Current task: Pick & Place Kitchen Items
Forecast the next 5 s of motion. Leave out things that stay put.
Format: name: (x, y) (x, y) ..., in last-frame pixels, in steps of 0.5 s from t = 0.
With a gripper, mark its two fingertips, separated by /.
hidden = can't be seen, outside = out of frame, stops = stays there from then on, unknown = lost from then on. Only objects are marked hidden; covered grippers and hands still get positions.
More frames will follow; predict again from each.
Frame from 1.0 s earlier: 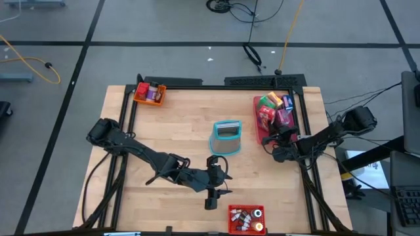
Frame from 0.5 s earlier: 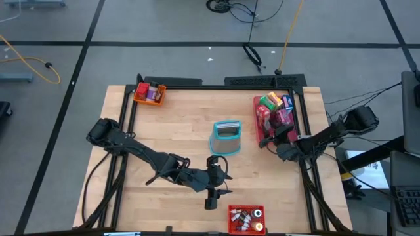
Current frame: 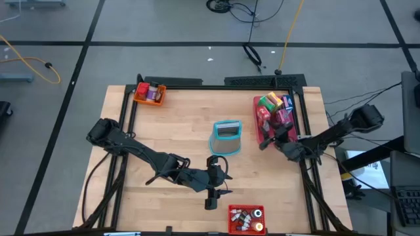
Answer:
robot's left gripper: (233, 179)/(233, 191) (233, 179)/(233, 191) (232, 171)/(233, 183) (213, 153)/(215, 164) (197, 141)/(199, 151) (191, 133)/(192, 142) (174, 132)/(175, 140) stops
robot's right gripper: (261, 125)/(268, 120) (265, 124)/(270, 119) (268, 145)/(271, 139) (284, 165)/(283, 160) (279, 162)/(279, 160) (261, 148)/(261, 148) (262, 135)/(262, 135) (260, 142)/(260, 141) (260, 142)/(260, 142) (264, 133)/(264, 133) (264, 134)/(264, 133)

